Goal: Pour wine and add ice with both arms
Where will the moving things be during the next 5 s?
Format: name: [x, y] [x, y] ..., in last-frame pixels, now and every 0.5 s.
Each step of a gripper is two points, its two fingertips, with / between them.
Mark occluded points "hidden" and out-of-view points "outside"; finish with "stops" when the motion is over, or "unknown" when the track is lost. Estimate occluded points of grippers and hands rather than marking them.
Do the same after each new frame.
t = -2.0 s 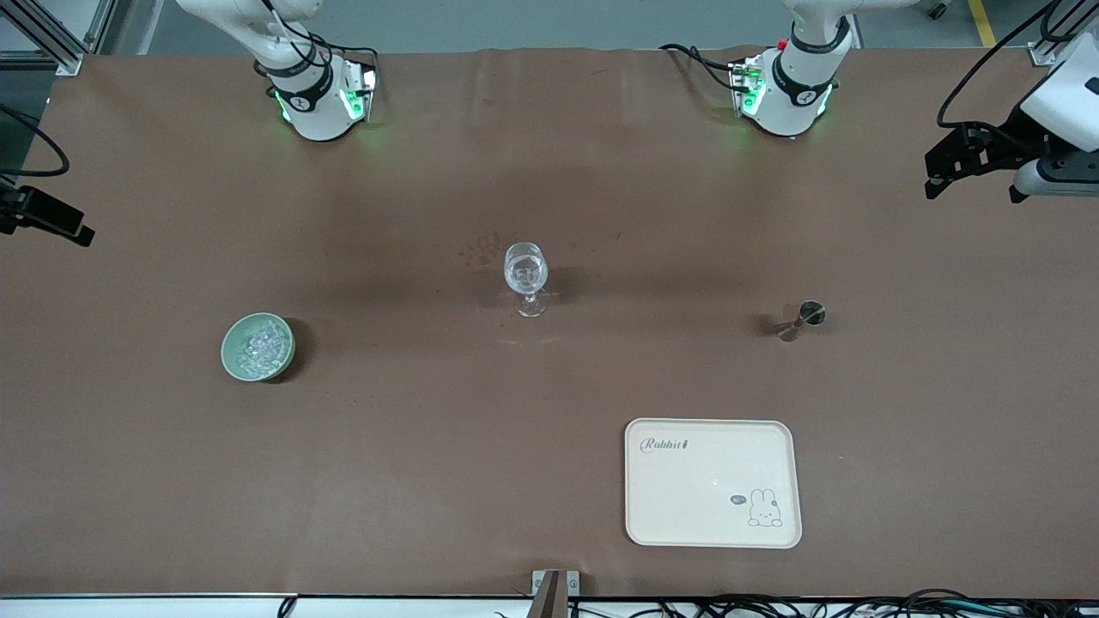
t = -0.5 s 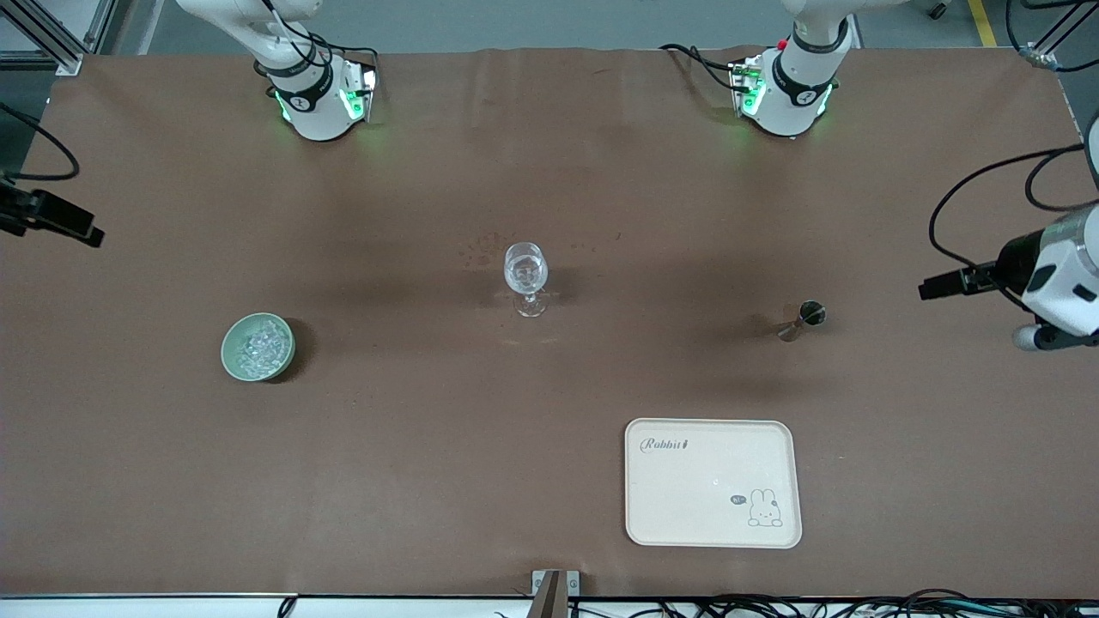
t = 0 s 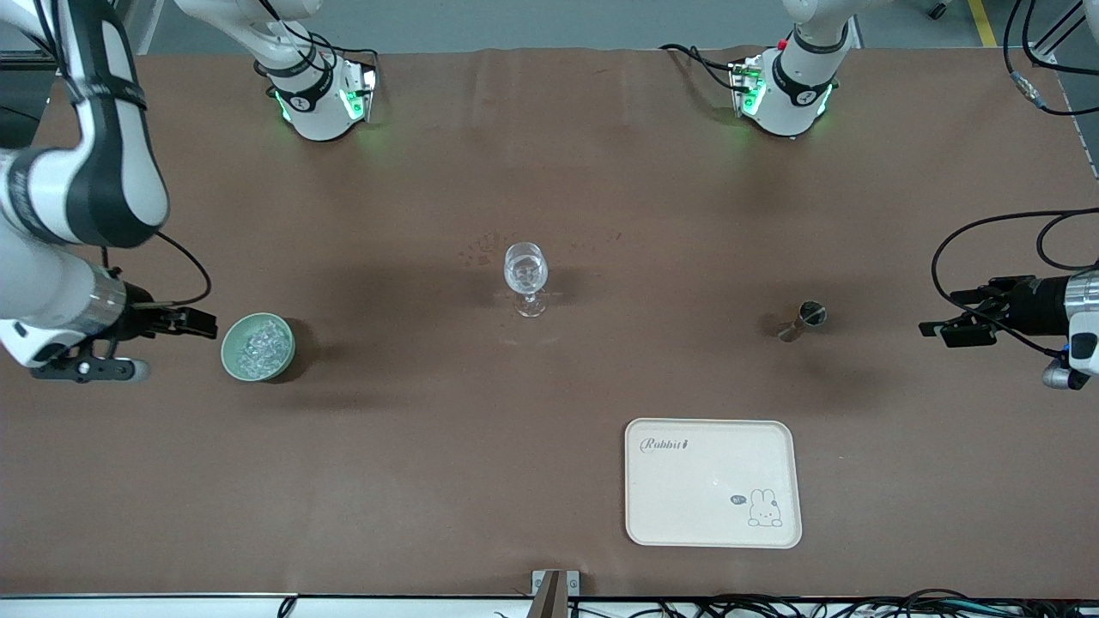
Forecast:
steel jigger: [802, 321] [802, 321] [802, 321] [802, 321] [802, 321] [802, 321] [802, 321] [802, 321] [801, 322] [788, 331] [748, 340]
robot's left gripper: [921, 329]/[950, 300] [880, 345]/[892, 310] [840, 351]/[849, 312] [817, 352]/[822, 313] [805, 350]/[810, 314] [794, 346]/[800, 313] [788, 340]/[794, 312] [789, 333]/[792, 317] [790, 329]/[791, 320] [779, 339]/[781, 329] [737, 347]/[739, 338]
robot's right gripper: [154, 328]/[210, 329] [194, 348]/[243, 343] [221, 346]/[262, 342] [234, 344]/[261, 341] [237, 341]/[262, 338] [240, 339]/[262, 336] [240, 340]/[262, 337] [241, 340]/[262, 337] [245, 340]/[260, 338] [242, 341]/[254, 339] [162, 333]/[176, 335]

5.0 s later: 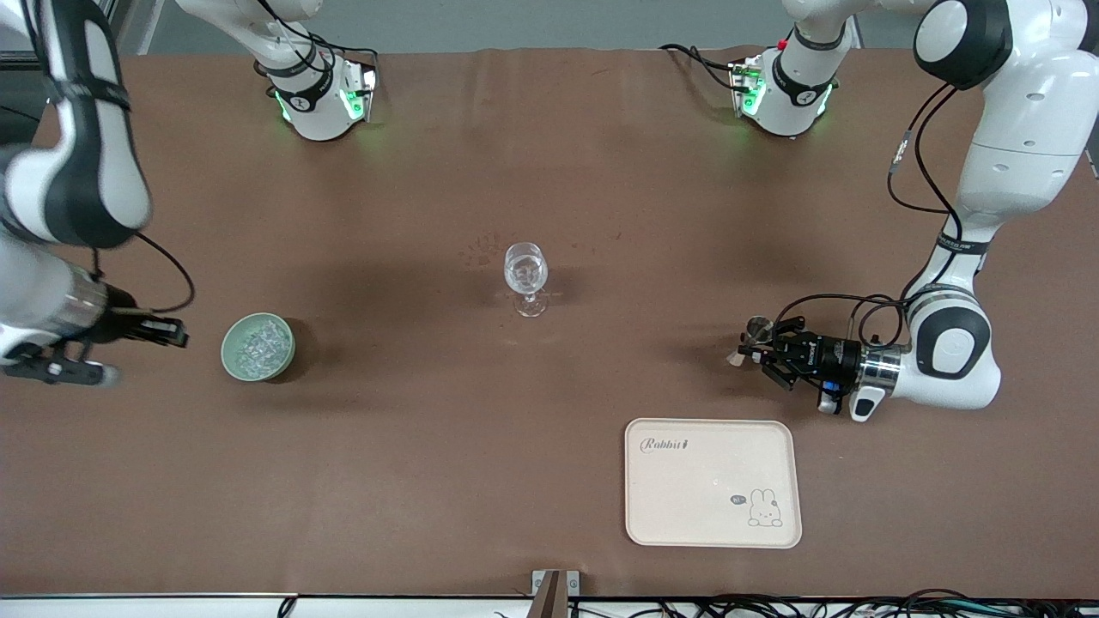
steel jigger: [749, 340] [698, 339] [601, 307] [568, 279] [559, 271] [550, 263] [541, 256] stops
robot's left gripper: [738, 347]/[740, 338] [687, 348]/[689, 337] [595, 320]/[598, 309] [572, 290]/[576, 278] [554, 270]/[558, 258] [558, 271]/[561, 260] [554, 266]/[557, 255] stops
robot's right gripper: [163, 334]/[178, 336] [54, 270]/[72, 273] [39, 233]/[58, 235] [44, 239]/[63, 241] stops

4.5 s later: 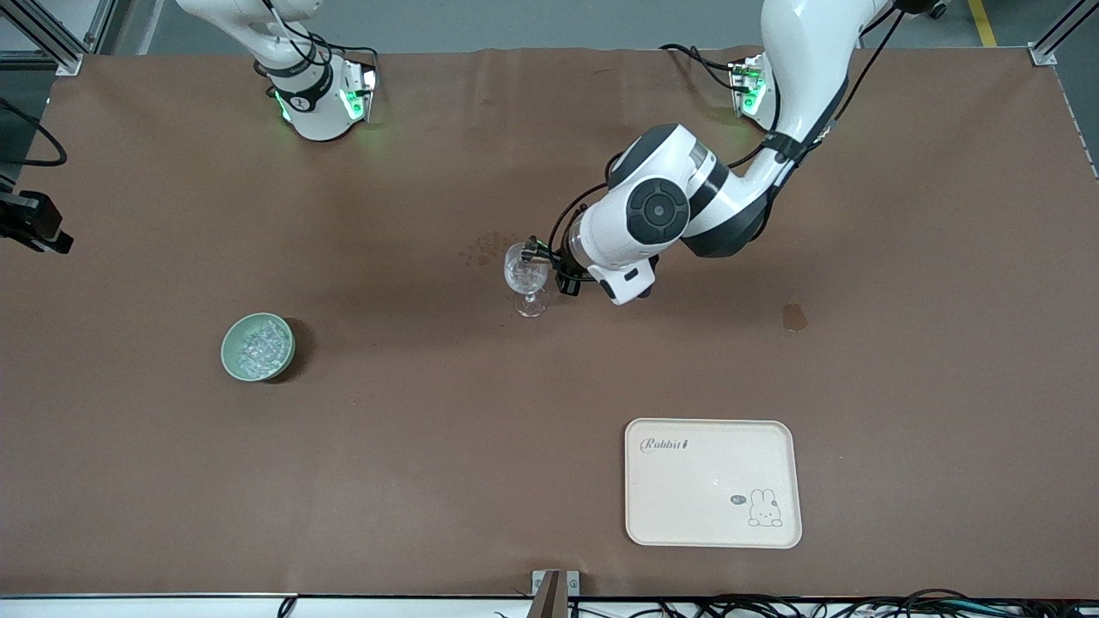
steel jigger: [539, 256] [540, 261] [542, 266] [579, 307] [731, 415] [781, 460] [762, 466] stops
robot's left gripper: [557, 265]/[559, 253] [554, 262]/[556, 251] [537, 257]/[540, 245] [582, 320]/[585, 308] [719, 428]/[716, 414] [770, 473]/[766, 461] [754, 478]/[749, 466] [748, 478]/[742, 465] [759, 490]/[742, 449] [825, 479]/[816, 429] [887, 427]/[899, 381]
robot's right gripper: [48, 241]/[68, 243] [48, 241]/[68, 243] [50, 241]/[69, 242] [223, 238]/[241, 240] [404, 263]/[420, 266] [486, 259]/[500, 262] [509, 255]/[522, 258] [513, 252]/[526, 256] [512, 252]/[526, 256] [509, 251]/[530, 256] [467, 268]/[517, 283]

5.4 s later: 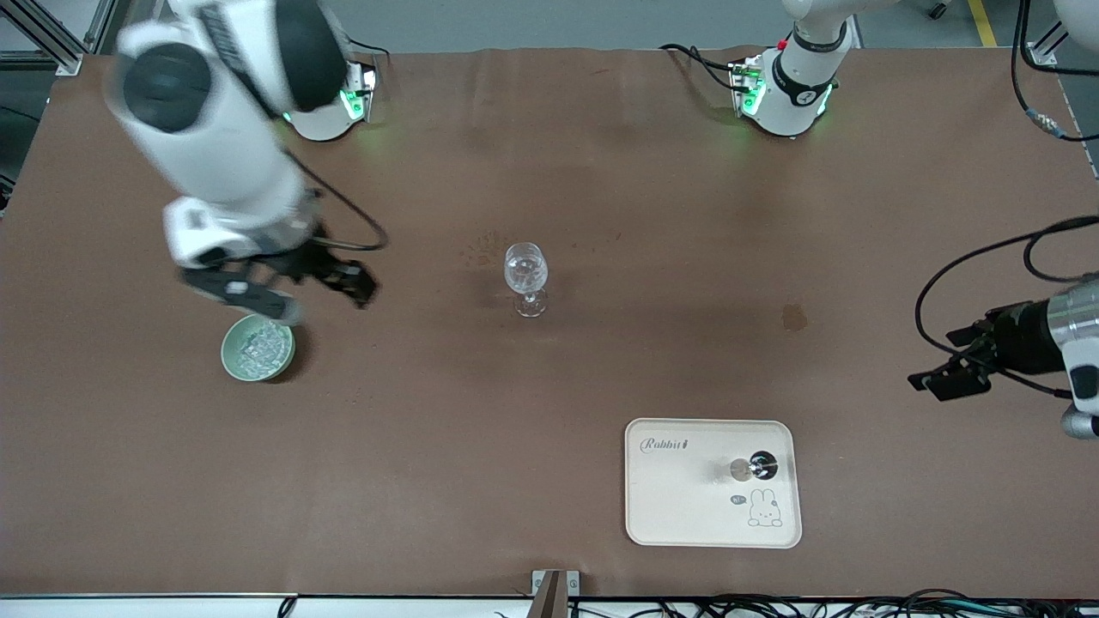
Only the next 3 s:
robot's left gripper: [914, 383]/[947, 343] [941, 313]/[1004, 294] [961, 242]/[1037, 229] [933, 188]/[1007, 178] [898, 178]/[968, 172] [909, 181]/[980, 174] [913, 187]/[985, 179]
robot's right gripper: [307, 278]/[365, 300] [71, 239]/[138, 258] outside/[71, 229] stops

